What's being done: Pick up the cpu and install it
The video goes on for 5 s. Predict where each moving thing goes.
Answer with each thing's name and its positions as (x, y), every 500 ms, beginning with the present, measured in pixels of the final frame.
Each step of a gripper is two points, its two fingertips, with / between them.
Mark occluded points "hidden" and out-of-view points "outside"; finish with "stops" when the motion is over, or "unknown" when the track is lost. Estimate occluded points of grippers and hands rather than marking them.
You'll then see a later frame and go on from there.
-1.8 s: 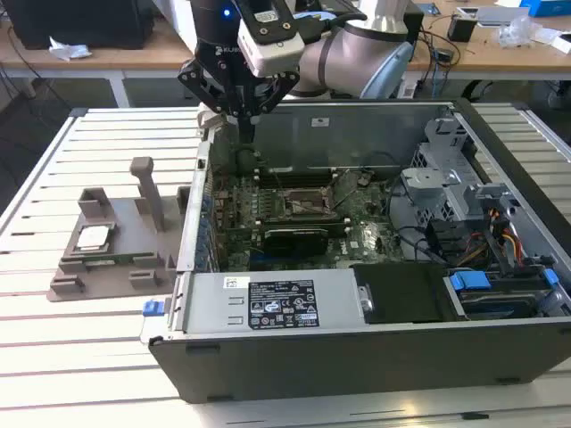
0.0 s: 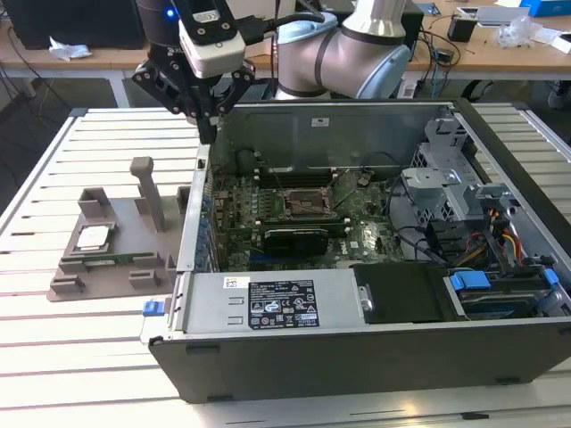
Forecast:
gripper: (210, 142)/(210, 142) (199, 142)/(198, 142) (188, 142)/(188, 142) (179, 142)/(178, 142) (172, 142)/(171, 142) (163, 142)/(163, 142) (151, 143)/(150, 143) (143, 143)/(142, 143) (133, 143)/(133, 143) (124, 143)/(124, 143) (116, 143)/(116, 143)

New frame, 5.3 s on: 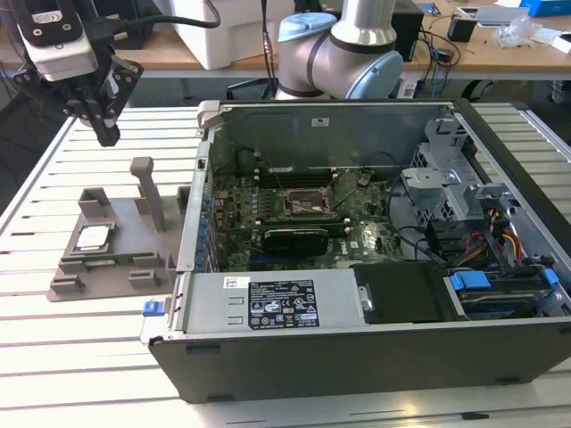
gripper: (112, 143)/(111, 143) (103, 143)/(102, 143) (96, 143)/(95, 143) (89, 144)/(88, 144) (77, 144)/(77, 144) (66, 144)/(65, 144) (56, 144)/(56, 144) (43, 145)/(42, 145) (30, 145)/(30, 145) (23, 145)/(22, 145) (22, 145)/(22, 145)

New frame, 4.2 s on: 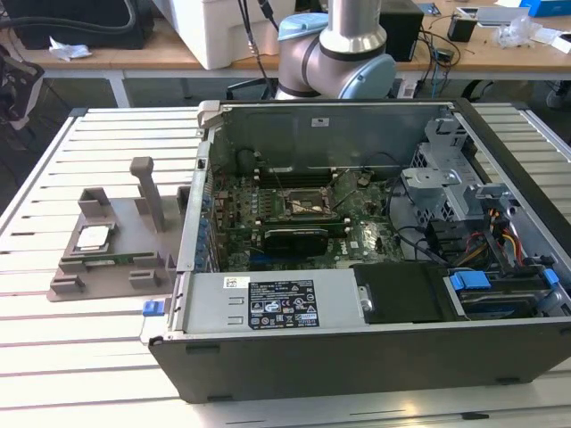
gripper: (26, 145)/(26, 145) (23, 145)/(22, 145) (22, 145)/(22, 145) (23, 145)/(21, 145) (33, 145)/(11, 145) (41, 144)/outside (41, 145)/outside (44, 151)/(0, 152) (46, 155)/(3, 156) (47, 156)/(4, 158) (48, 159)/(5, 160)

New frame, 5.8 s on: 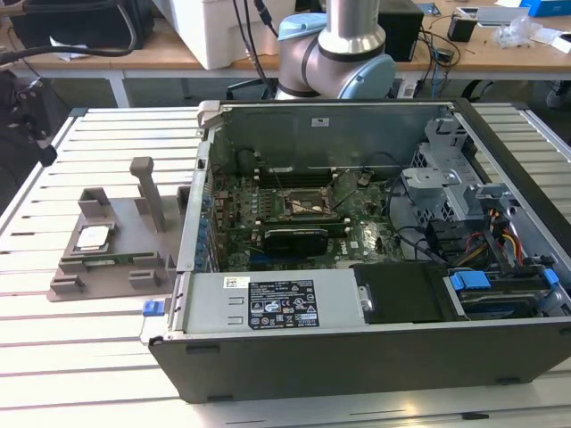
gripper: (50, 163)/(8, 164) (53, 168)/(11, 169) (55, 172)/(14, 173) (57, 176)/(16, 177) (58, 178)/(18, 180) (60, 181)/(20, 182) (61, 184)/(22, 185) (62, 185)/(23, 187) (63, 187)/(24, 189) stops

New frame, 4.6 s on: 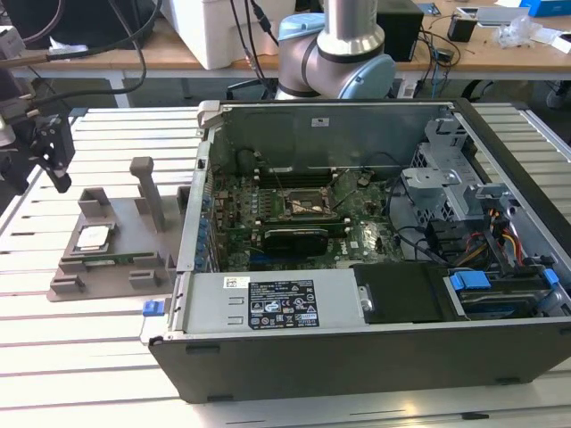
gripper: (65, 189)/(25, 191) (66, 191)/(27, 192) (67, 194)/(28, 196) (68, 196)/(30, 197) (69, 197)/(31, 199) (70, 199)/(32, 201) (71, 201)/(33, 203) (72, 203)/(34, 204) (74, 205)/(36, 206) (79, 208)/(41, 210) (86, 214)/(49, 216)

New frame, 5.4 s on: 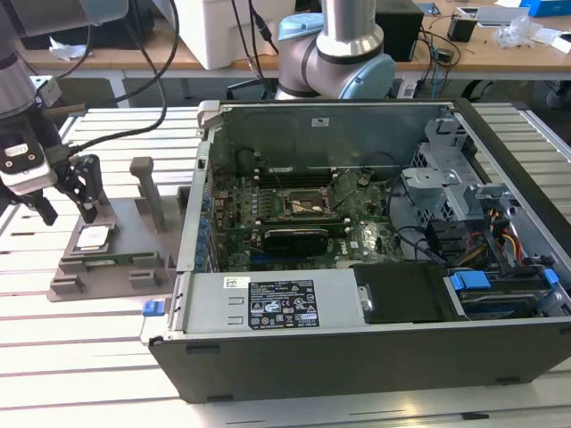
gripper: (91, 221)/(55, 222) (95, 223)/(59, 227) (97, 222)/(61, 228) (103, 219)/(68, 224) (106, 226)/(72, 231) (107, 231)/(74, 236) (108, 235)/(76, 239) stops

